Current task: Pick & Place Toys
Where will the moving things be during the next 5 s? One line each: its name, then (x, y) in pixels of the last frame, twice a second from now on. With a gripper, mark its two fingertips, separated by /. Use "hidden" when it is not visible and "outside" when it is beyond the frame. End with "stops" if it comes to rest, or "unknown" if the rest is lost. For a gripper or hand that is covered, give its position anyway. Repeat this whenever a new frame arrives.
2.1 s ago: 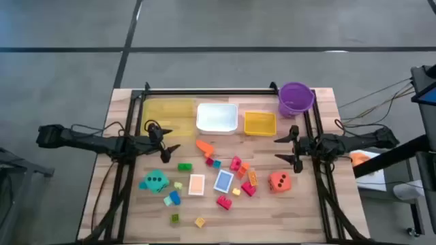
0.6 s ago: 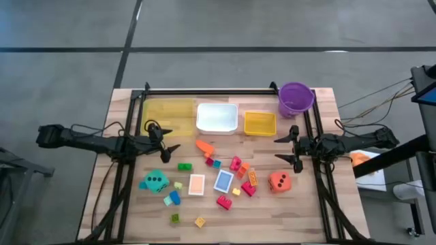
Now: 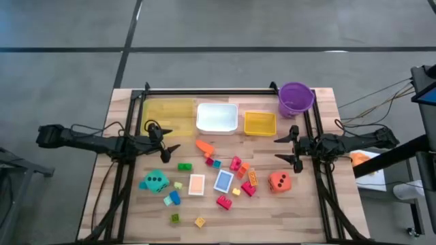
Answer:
robot's left gripper: (173, 132)/(180, 146) (173, 134)/(181, 143) (173, 137)/(181, 141) (181, 136)/(184, 148) (169, 141)/(175, 155) (163, 152)/(170, 169) (160, 168)/(167, 186) (148, 173)/(161, 187) stops
robot's right gripper: (274, 155)/(273, 142) (274, 155)/(273, 142) (273, 150)/(275, 137) (282, 149)/(281, 135) stops

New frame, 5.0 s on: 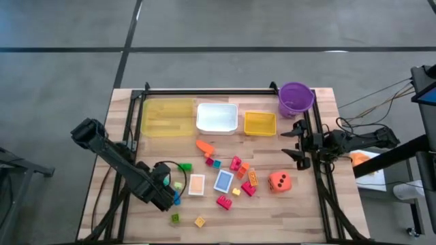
teal foam die: (157, 181) (157, 181) (157, 180) (157, 179) (158, 179) (158, 179) (158, 178) (160, 174) (166, 159) hidden hidden
robot's left gripper: (150, 174)/(164, 187) (151, 174)/(164, 187) (149, 173)/(163, 185) (149, 172)/(163, 184) (150, 171)/(162, 184) (152, 173)/(160, 182) (153, 173)/(160, 183) (158, 171)/(163, 178) (169, 136)/(173, 142) (176, 110)/(180, 116) (176, 103)/(179, 109)

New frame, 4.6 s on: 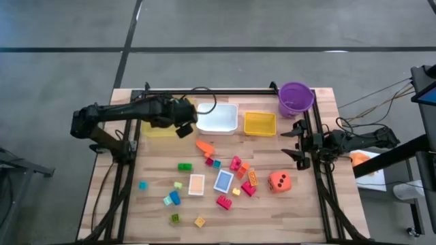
teal foam die: hidden hidden (180, 111) (180, 113) (180, 115) (180, 117) (181, 118) stops
robot's left gripper: (178, 107)/(182, 113) (177, 104)/(180, 110) (181, 110)/(183, 115) (180, 110)/(182, 116) (181, 113)/(183, 118) (182, 114)/(183, 119) (182, 117)/(183, 122) (182, 117)/(184, 123) (181, 111)/(187, 126) (181, 109)/(187, 123) (183, 120)/(188, 135)

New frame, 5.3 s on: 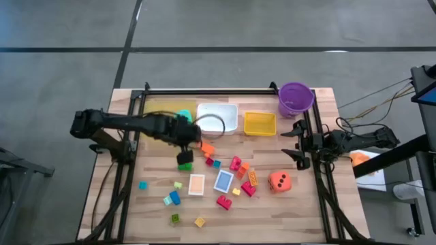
robot's left gripper: (189, 136)/(192, 153) (189, 163)/(197, 176) (188, 174)/(201, 182) (188, 178)/(204, 181) (189, 181)/(204, 185) (189, 181)/(205, 184) (188, 182)/(203, 186) (190, 182)/(201, 187) (198, 177)/(209, 183) (212, 140)/(220, 151) (203, 103)/(212, 112)

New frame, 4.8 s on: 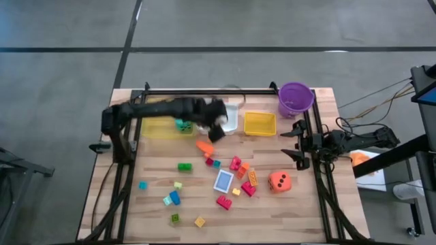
orange card deck: hidden hidden (205, 105) (209, 113) (208, 117) (208, 117) (208, 118) (208, 119) (208, 120) (208, 122) (210, 125)
robot's left gripper: (210, 116)/(217, 127) (203, 99)/(210, 109) (209, 103)/(216, 113) (212, 113)/(216, 124) (213, 118)/(215, 129) (214, 116)/(215, 127) (214, 121)/(215, 131) (214, 122)/(216, 132) (212, 122)/(215, 135) stops

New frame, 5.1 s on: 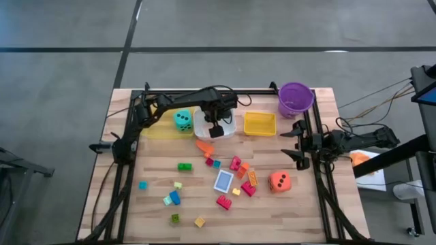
robot's left gripper: (210, 119)/(214, 132) (200, 125)/(206, 138) (200, 138)/(207, 153) (198, 138)/(203, 151) (197, 139)/(202, 153) (195, 141)/(199, 155) (191, 140)/(195, 155) stops
robot's right gripper: (280, 150)/(279, 136) (280, 150)/(279, 136) (280, 150)/(279, 136) (281, 149)/(280, 135) (285, 158)/(280, 146) (271, 163)/(268, 153) (259, 160)/(262, 154) (256, 170)/(260, 166) (254, 177)/(258, 171) (253, 180)/(260, 171) (248, 177)/(258, 168)

